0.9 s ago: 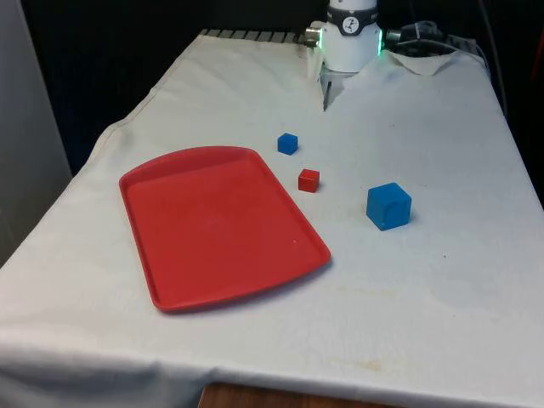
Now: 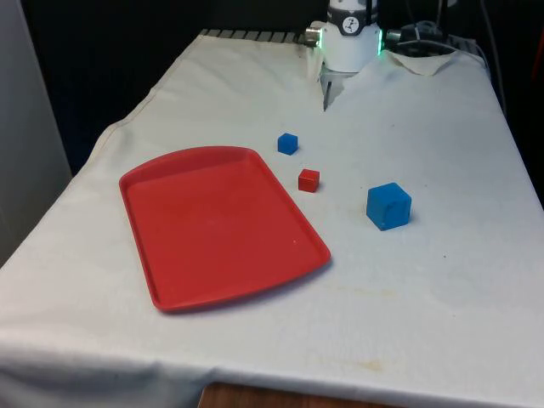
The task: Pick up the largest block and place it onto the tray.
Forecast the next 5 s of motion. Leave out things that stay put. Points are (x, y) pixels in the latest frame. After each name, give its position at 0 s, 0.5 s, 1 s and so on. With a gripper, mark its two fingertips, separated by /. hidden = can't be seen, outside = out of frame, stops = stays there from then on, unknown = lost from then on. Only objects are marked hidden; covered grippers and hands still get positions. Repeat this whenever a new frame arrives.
large blue cube: (388, 207) (388, 207) (388, 207) (388, 207) (388, 207) (388, 207) (388, 207) (388, 207) (388, 205) (393, 181) (391, 154)
black two-finger gripper: outside outside outside (379, 130)/(444, 129) (366, 162)/(426, 161) (365, 184)/(423, 182) (364, 194)/(420, 190) (363, 209)/(406, 205) (370, 207)/(405, 199) (376, 184)/(411, 176) (372, 159)/(410, 150)

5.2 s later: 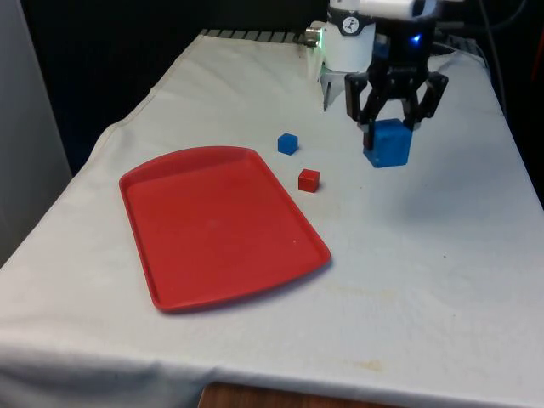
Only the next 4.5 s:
large blue cube: (388, 144) (350, 142) (311, 148) (275, 160) (244, 180) (224, 197) (218, 207) stops
black two-finger gripper: (368, 149)/(406, 139) (331, 147)/(369, 140) (292, 152)/(330, 150) (256, 163)/(293, 165) (226, 183)/(262, 185) (203, 198)/(243, 198) (190, 196)/(240, 194) (183, 178)/(242, 175) (177, 161)/(244, 158) (179, 148)/(247, 143)

